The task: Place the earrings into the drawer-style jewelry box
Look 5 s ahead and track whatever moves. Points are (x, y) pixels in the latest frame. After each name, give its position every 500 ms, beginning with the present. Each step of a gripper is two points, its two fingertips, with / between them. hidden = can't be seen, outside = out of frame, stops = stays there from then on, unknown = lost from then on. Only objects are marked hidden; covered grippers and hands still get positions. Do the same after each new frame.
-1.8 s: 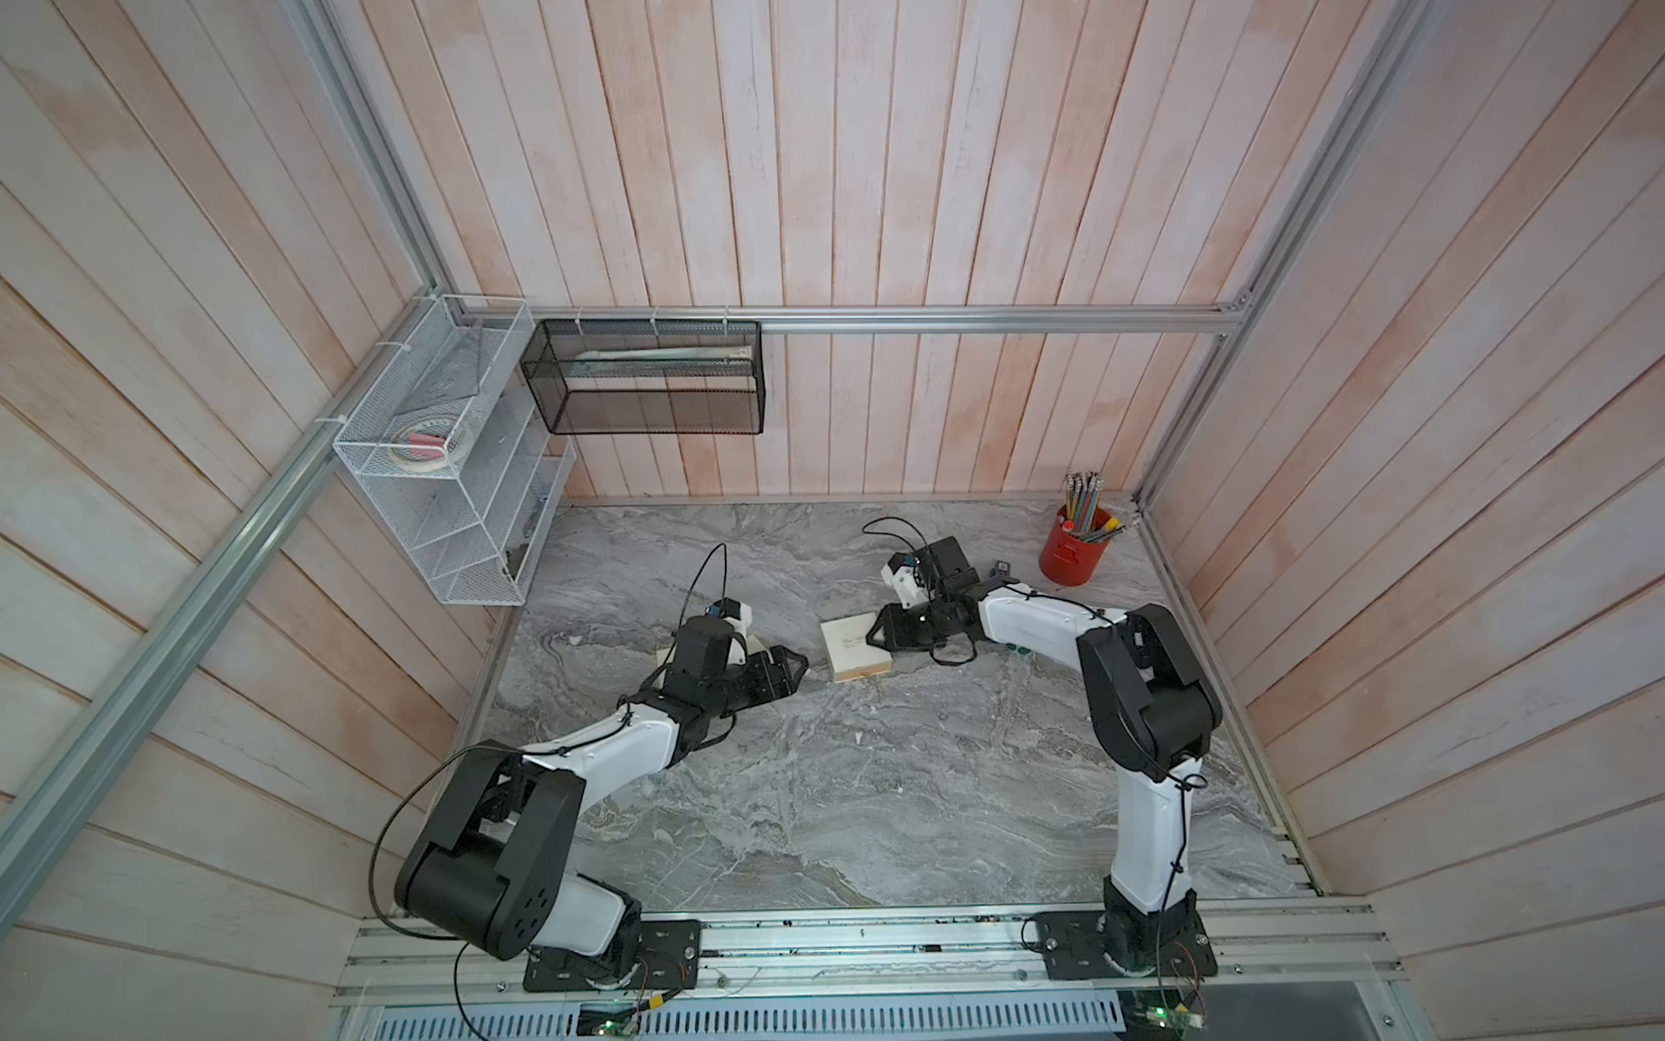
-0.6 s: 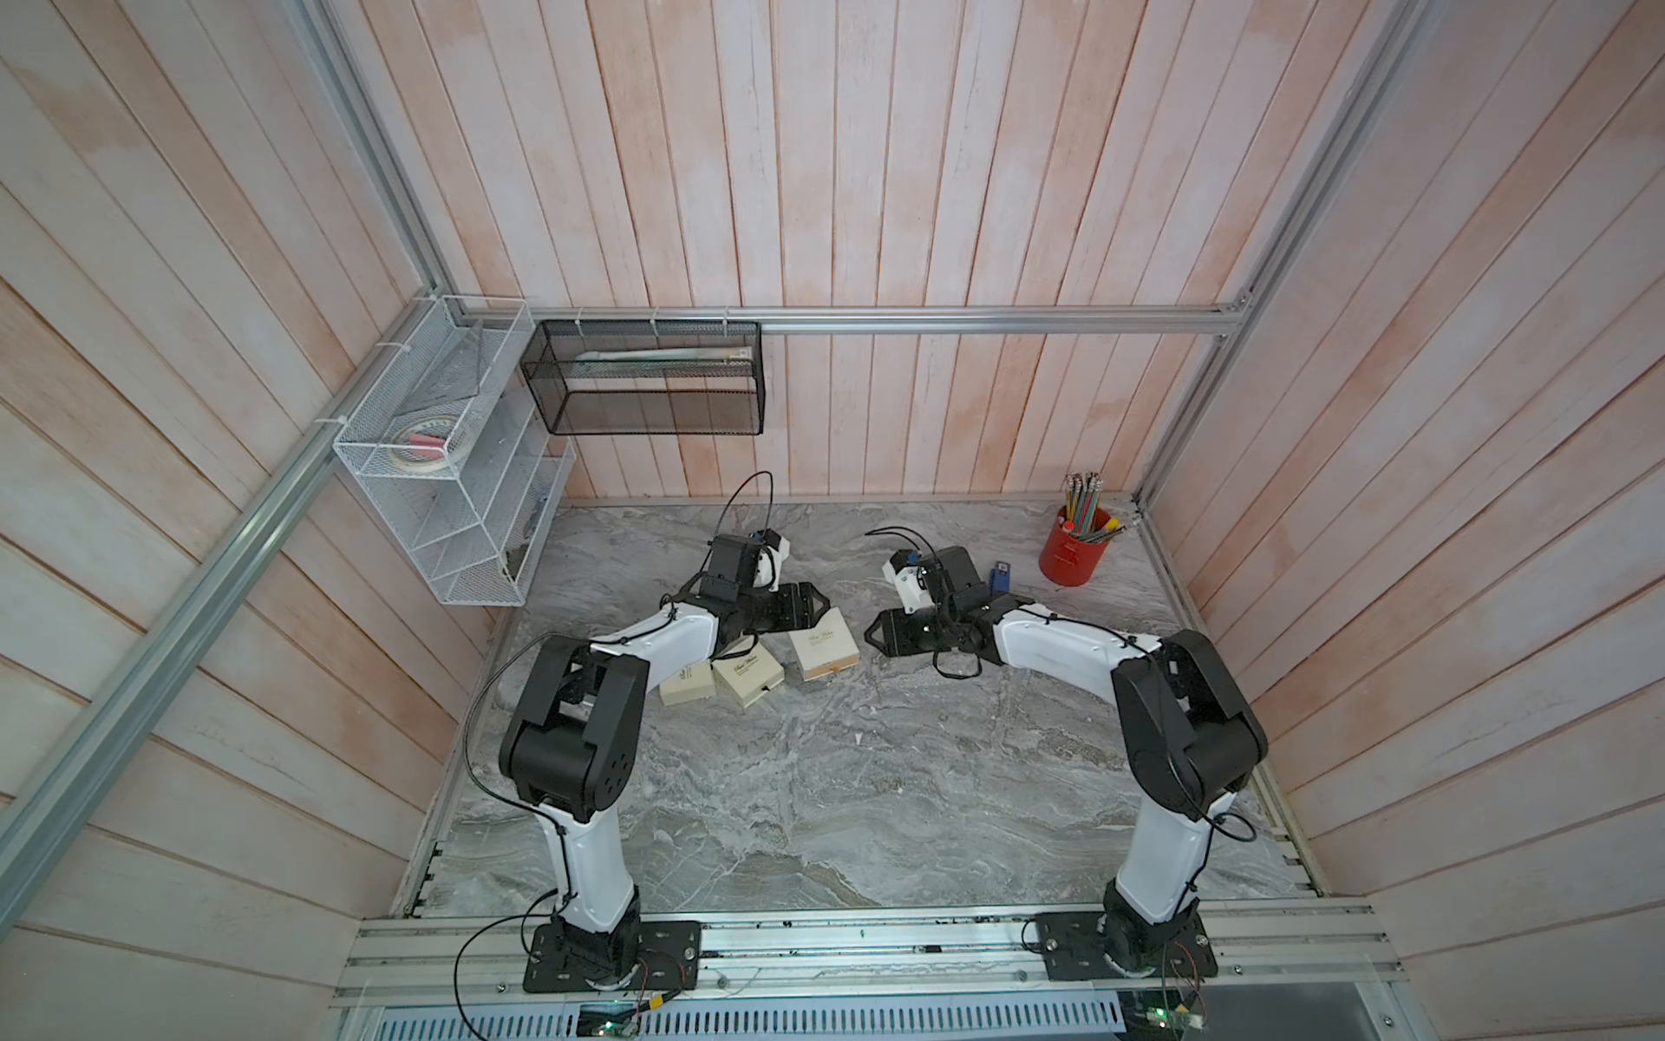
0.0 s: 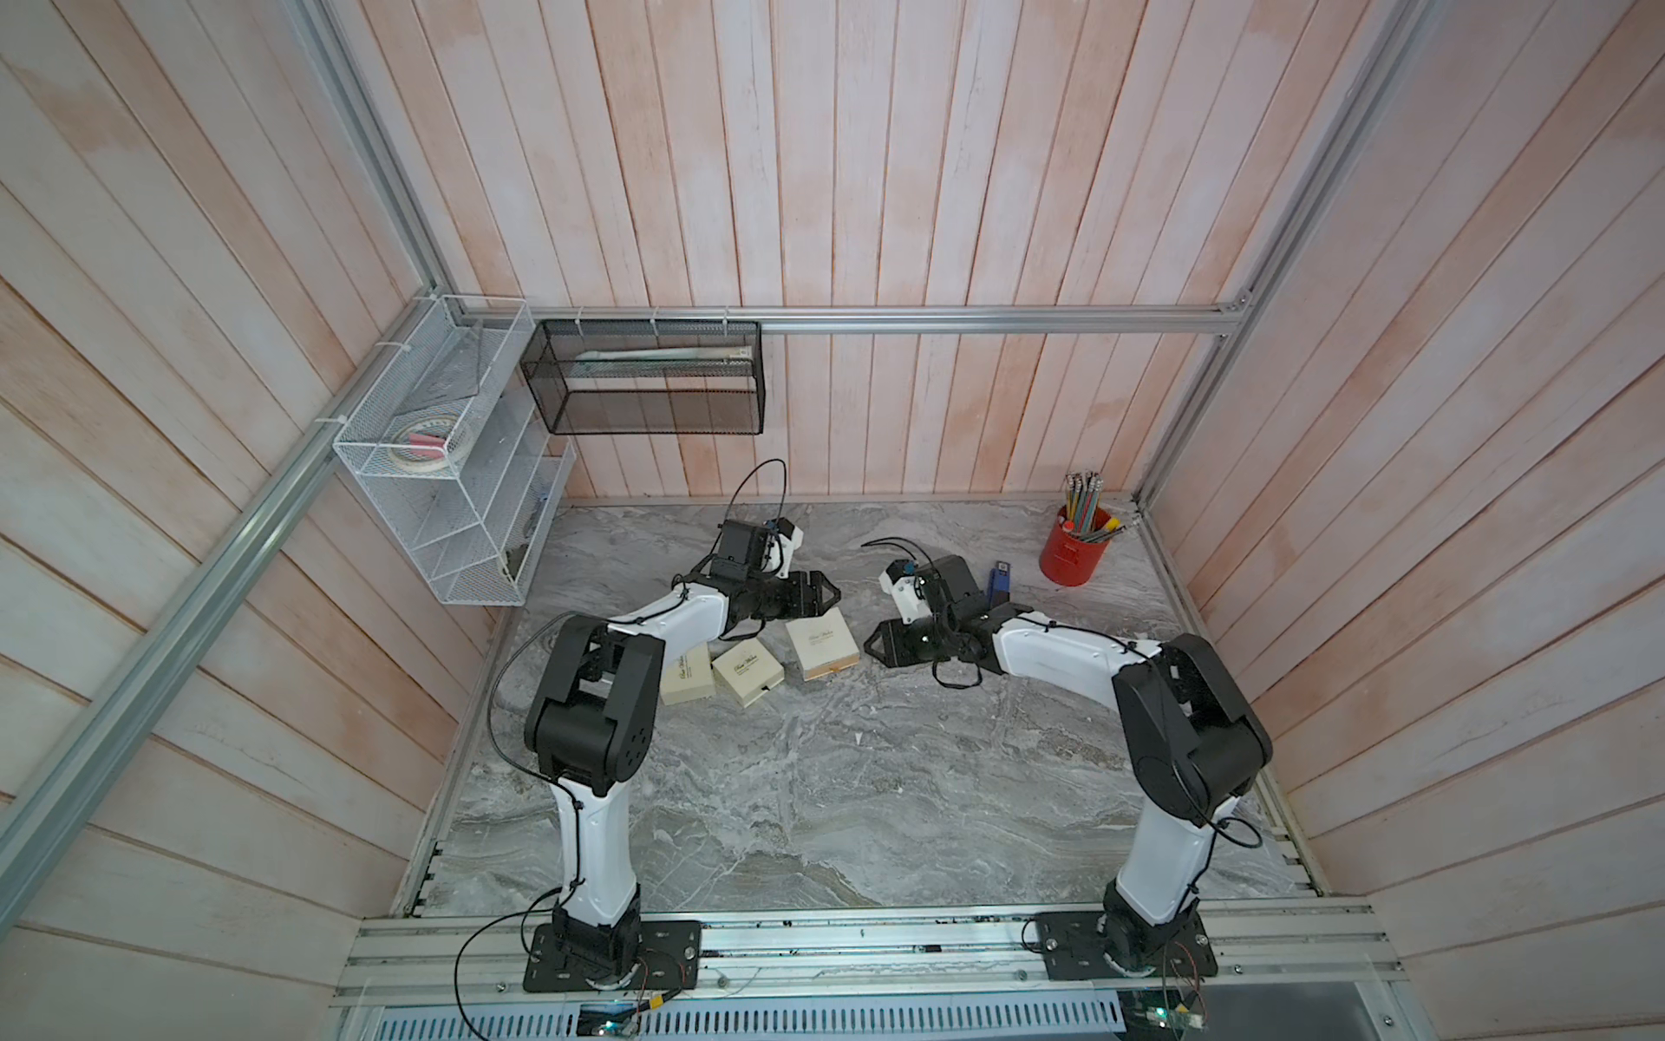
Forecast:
robot's left gripper: (803, 599)/(839, 596) (802, 603)/(839, 600) (803, 624)/(835, 621) (803, 627)/(833, 624) (802, 628)/(832, 626) (798, 627)/(828, 624) stops
robot's right gripper: (865, 647)/(882, 645) (846, 666)/(863, 662) (838, 673)/(855, 670) (837, 674)/(849, 671) (839, 674)/(843, 673) (847, 683)/(847, 683) (853, 690)/(853, 690) (845, 677)/(845, 677) (852, 686)/(852, 686) (860, 694)/(860, 694) (865, 701)/(865, 701)

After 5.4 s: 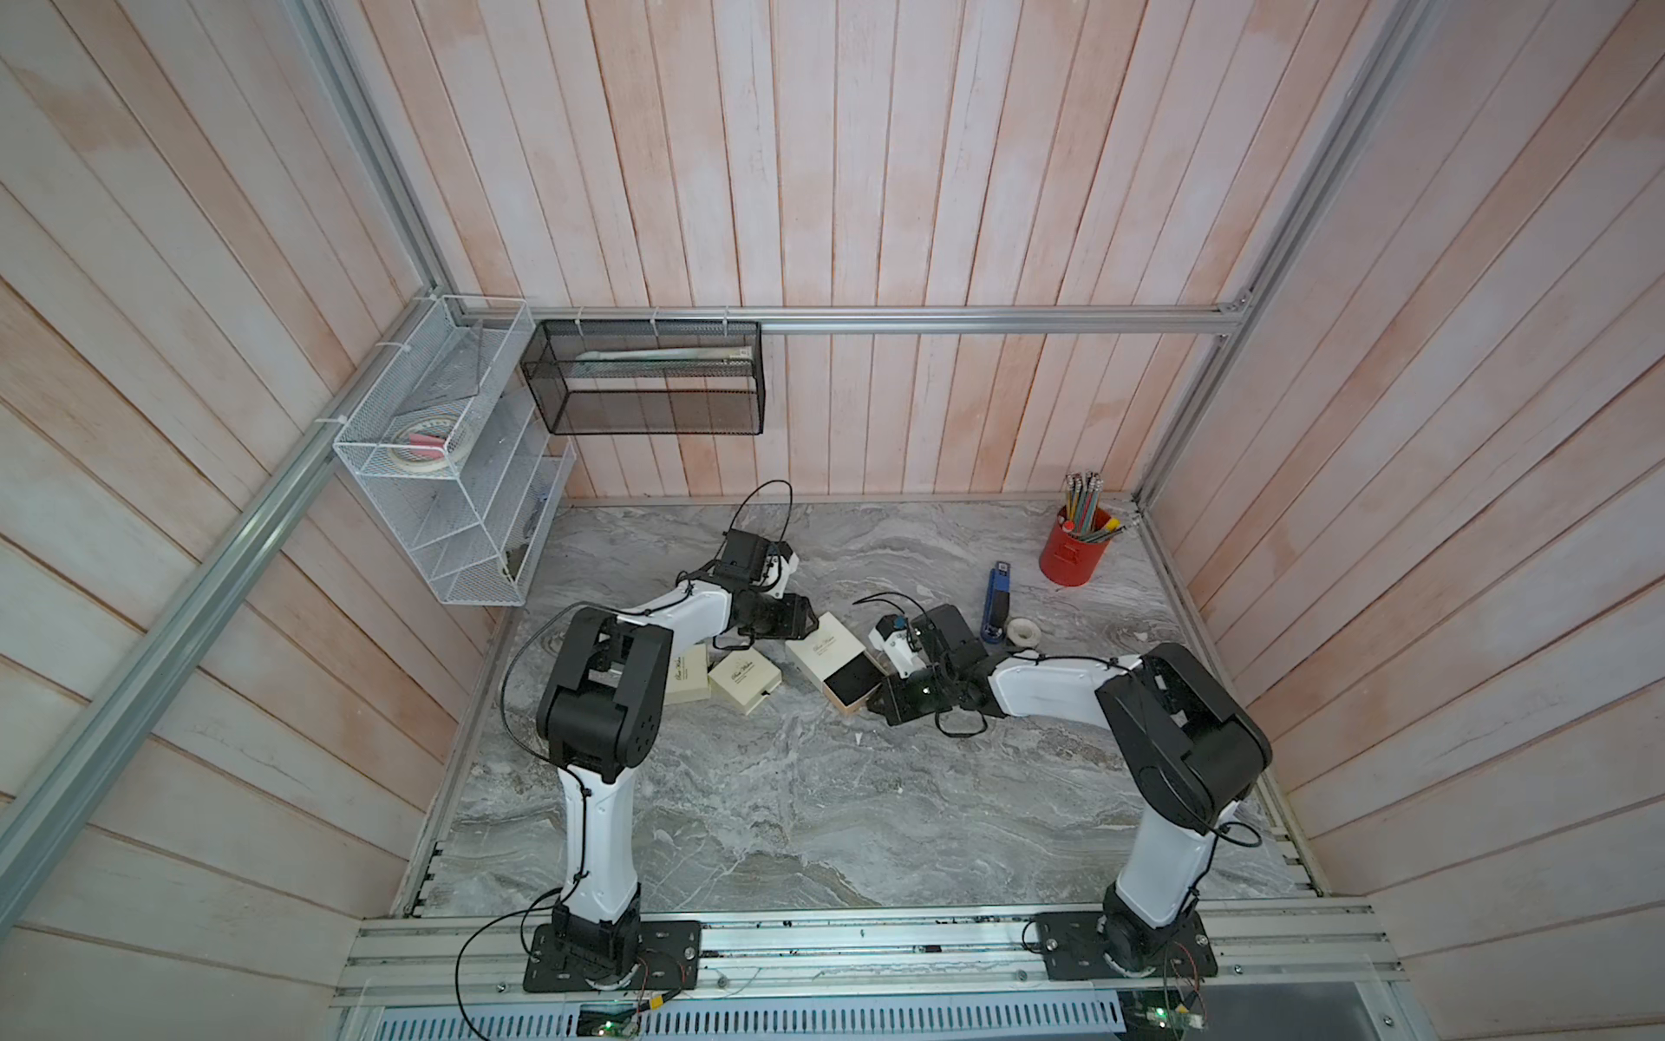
robot's left gripper: (788, 625)/(816, 626) (783, 622)/(815, 622) (771, 575)/(813, 574) (763, 637)/(805, 632) (768, 682)/(805, 673) (763, 677)/(798, 668) (765, 681)/(800, 671) (766, 680)/(802, 671) (769, 681)/(804, 672) (770, 682)/(805, 673) (795, 697)/(831, 693)
robot's right gripper: (869, 706)/(869, 706) (869, 707)/(869, 707) (857, 689)/(857, 689) (859, 681)/(872, 677) (830, 721)/(842, 718) (832, 715)/(845, 713) (866, 713)/(880, 711) (866, 727)/(879, 724) stops

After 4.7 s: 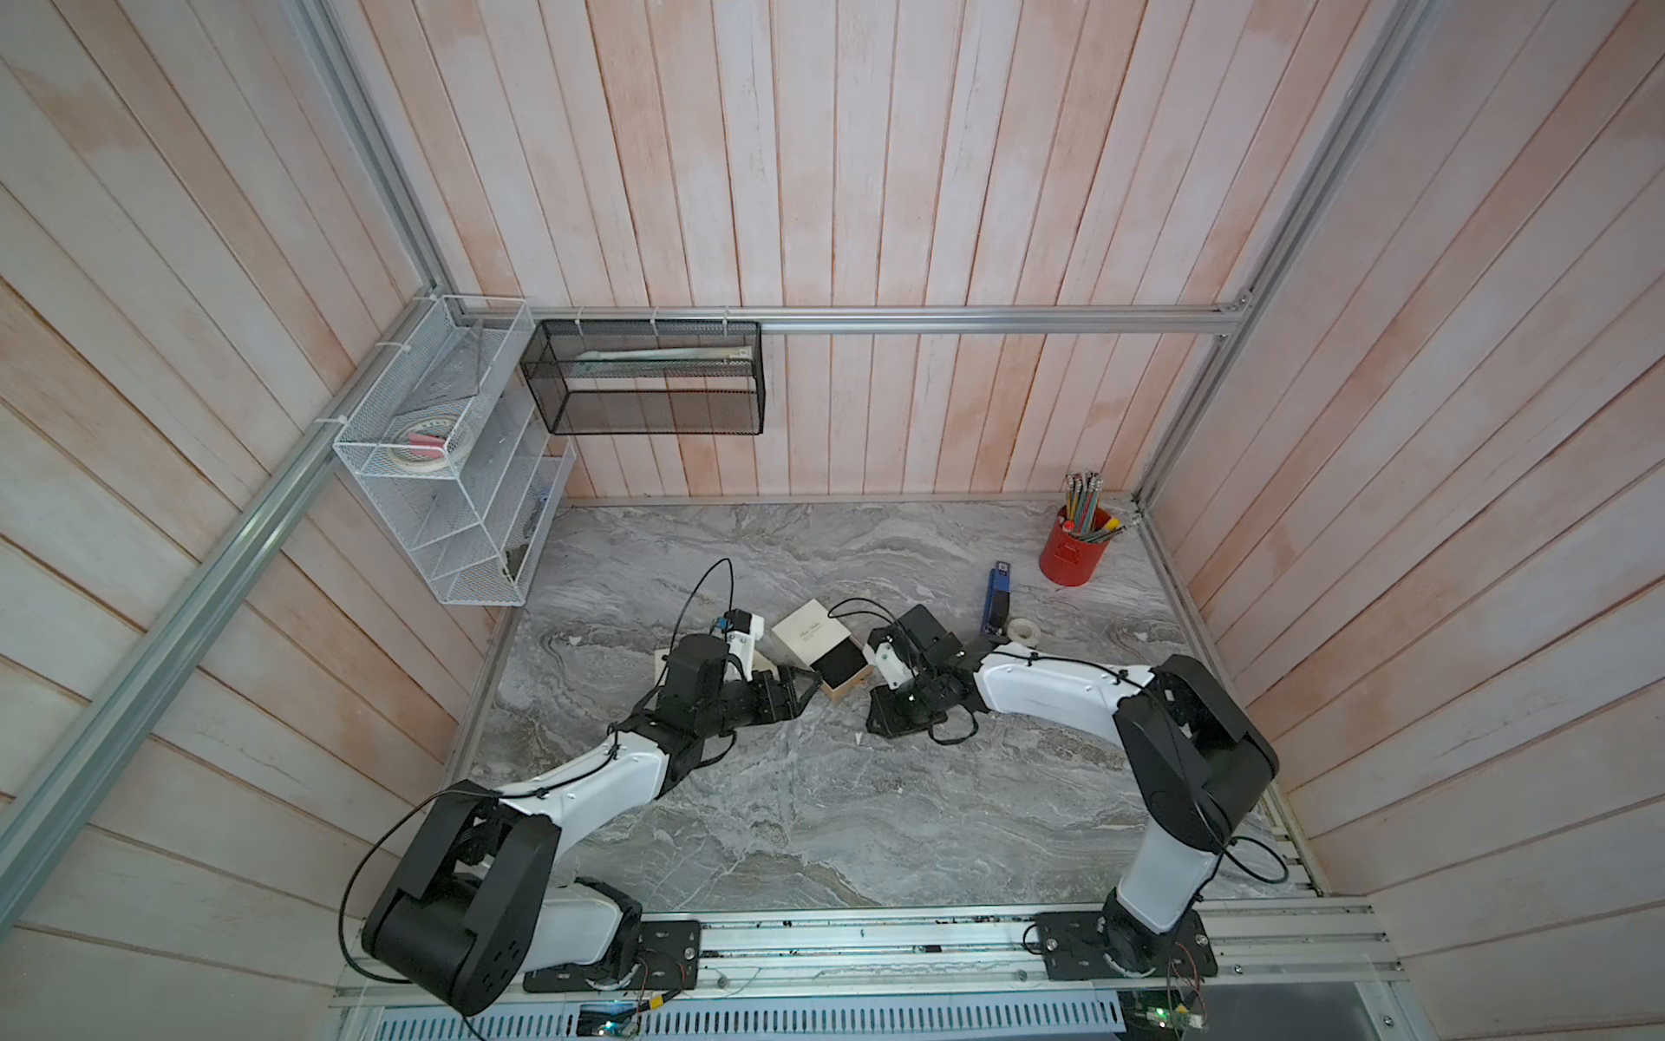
robot's left gripper: (785, 685)/(820, 680) (789, 709)/(825, 703) (790, 708)/(825, 702) (790, 708)/(824, 702) (787, 709)/(821, 703) (802, 722)/(840, 717) (813, 727)/(851, 722) stops
robot's right gripper: (869, 728)/(880, 725) (865, 742)/(875, 740) (865, 745)/(874, 743) (869, 744)/(870, 744) (863, 741)/(863, 741) (866, 762)/(866, 762) (869, 767)/(869, 767) (872, 767)/(872, 767) (876, 774)/(876, 774) stops

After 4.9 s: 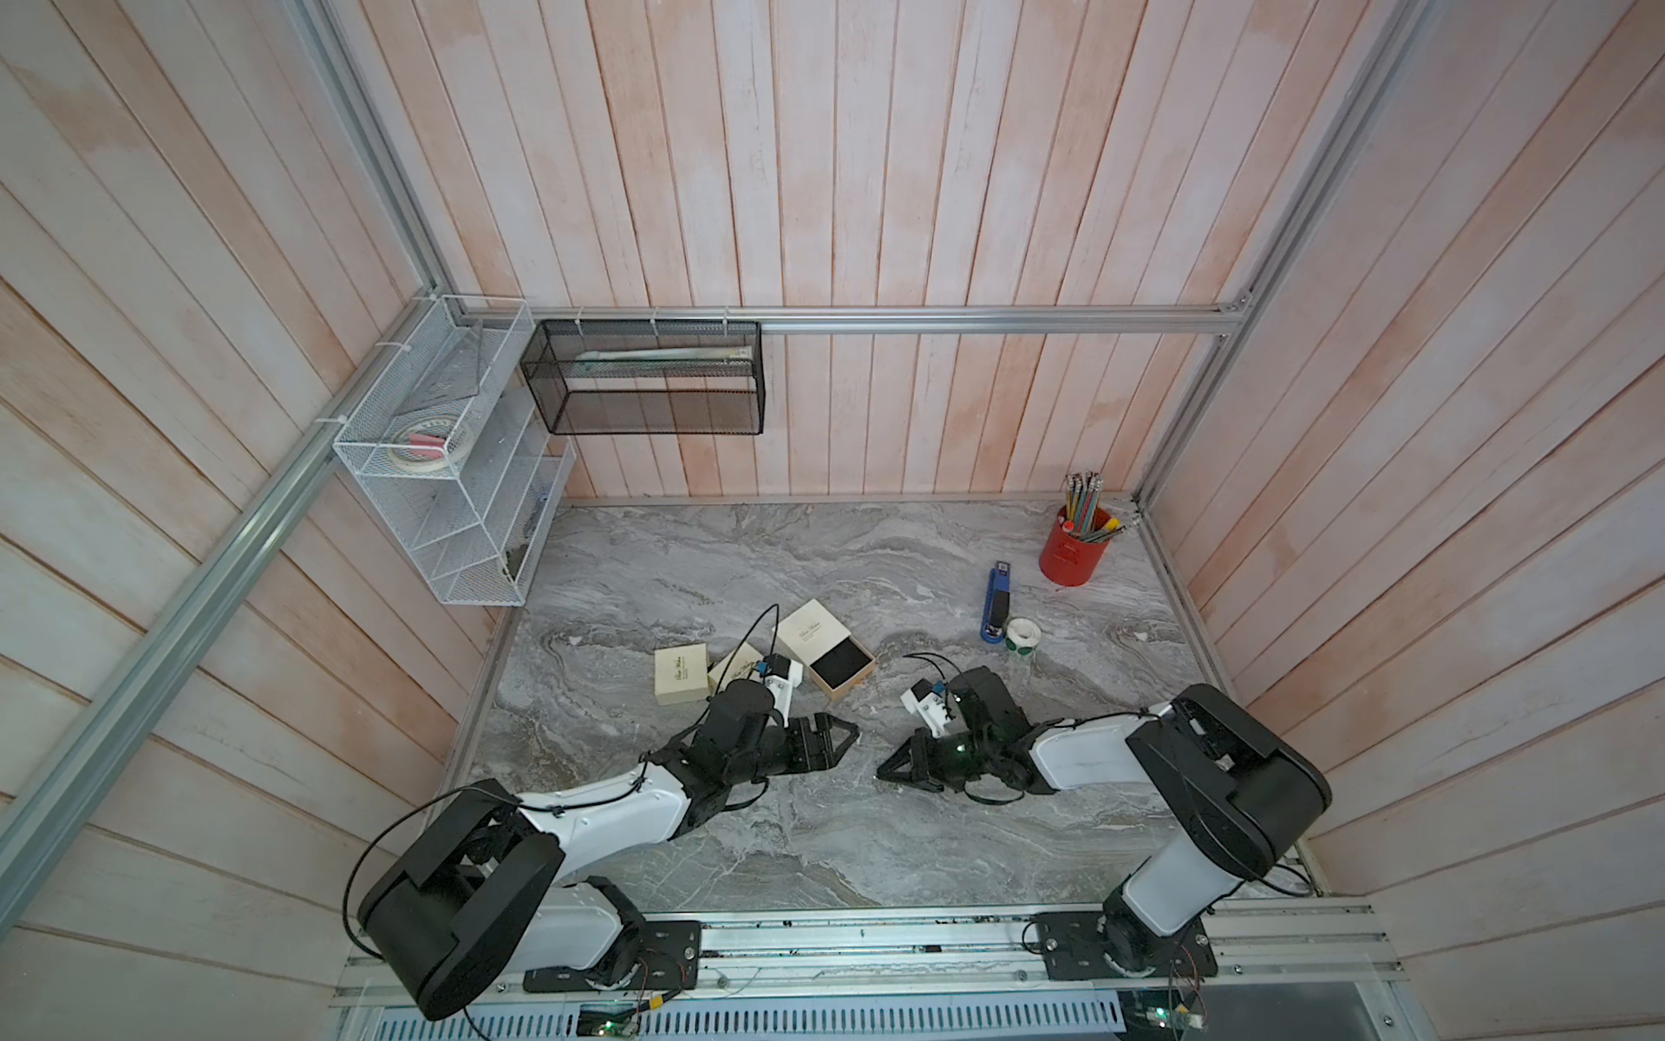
tiny earring: (871, 770) (871, 770) (871, 770) (871, 770) (871, 770) (871, 770) (871, 770) (871, 770) (871, 770) (879, 746) (875, 685)
robot's left gripper: (819, 737)/(857, 732) (819, 739)/(857, 734) (821, 743)/(860, 739) (813, 736)/(852, 730) (812, 739)/(851, 732) (810, 739)/(850, 733) (810, 739)/(850, 732) (810, 739)/(850, 732) (810, 737)/(850, 731) (798, 707)/(838, 699) (784, 630)/(824, 623)
robot's right gripper: (880, 774)/(884, 775) (888, 770)/(893, 772) (874, 747)/(881, 747) (876, 771)/(883, 770) (875, 772)/(882, 771) (874, 771)/(878, 770) (874, 773)/(878, 773) (874, 774)/(878, 774) (876, 774)/(876, 774) (881, 747)/(881, 747) (882, 660)/(882, 660)

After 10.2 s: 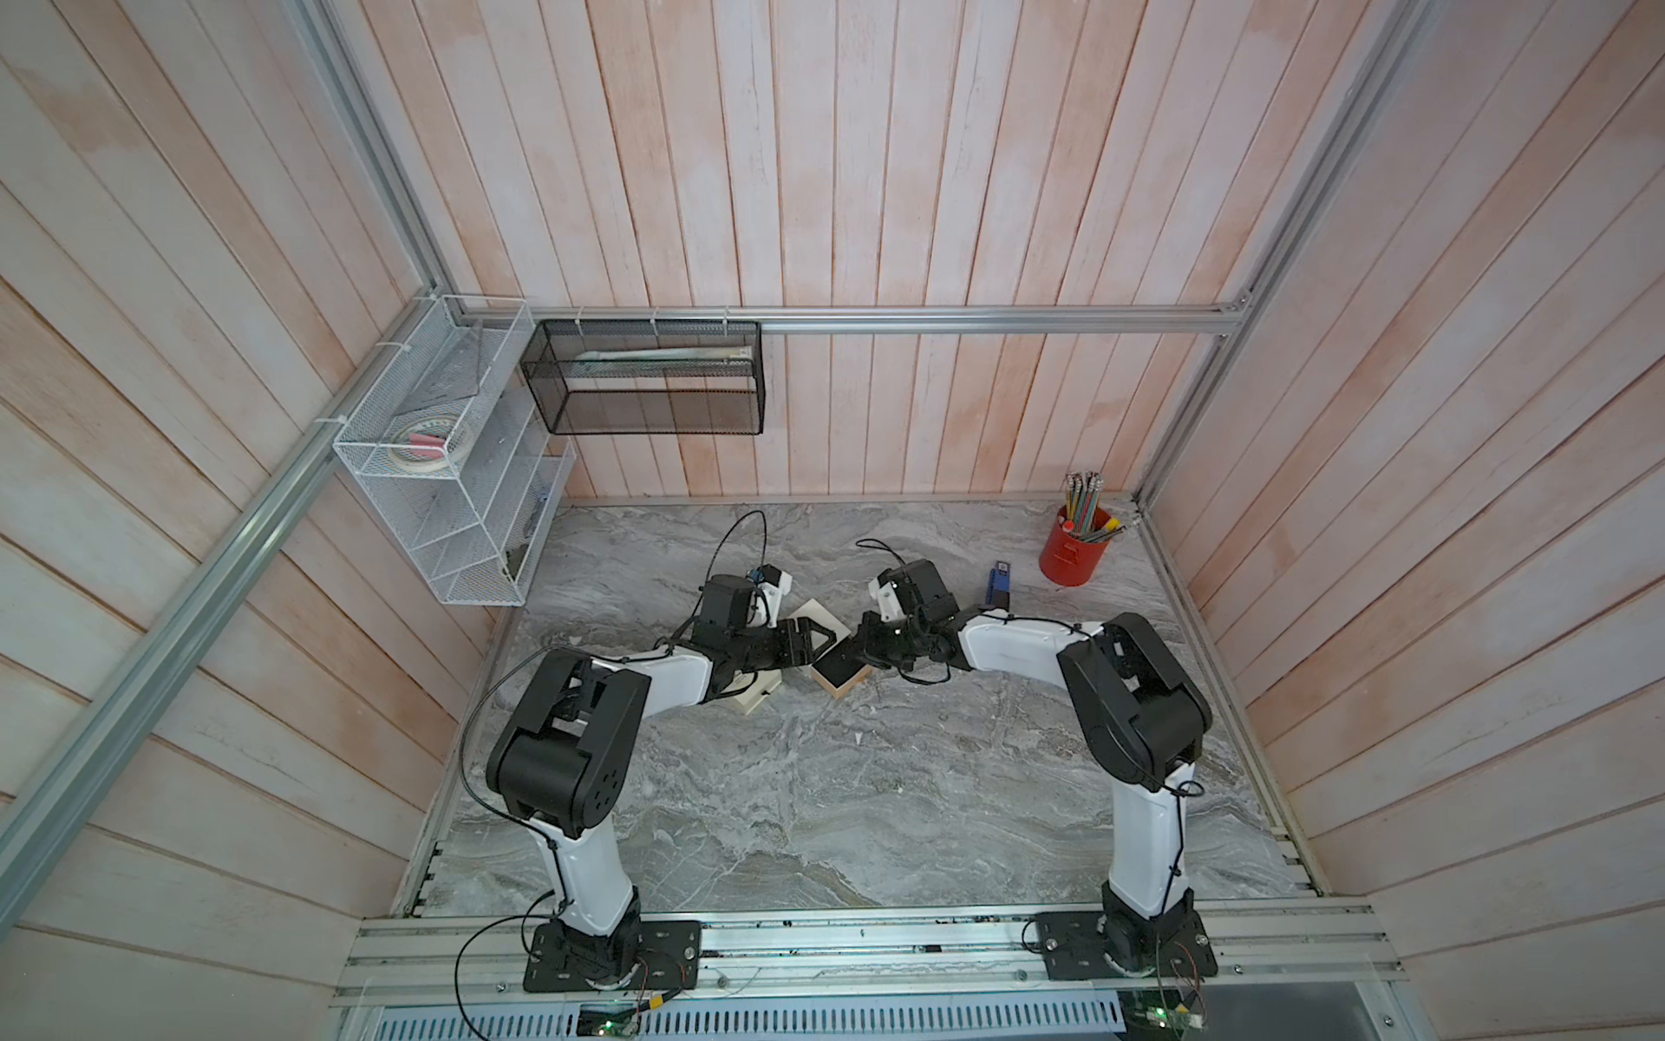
robot's left gripper: (807, 644)/(835, 639) (806, 642)/(835, 637) (811, 629)/(849, 627) (834, 691)/(871, 689) (833, 709)/(870, 704) (818, 716)/(851, 707) (808, 707)/(838, 698) (825, 734)/(851, 725) stops
robot's right gripper: (845, 651)/(845, 651) (846, 649)/(846, 649) (860, 620)/(868, 621) (914, 673)/(924, 672) (917, 708)/(927, 706) (882, 706)/(892, 701) (889, 680)/(904, 659) (884, 715)/(883, 701) (878, 726)/(875, 713) stops

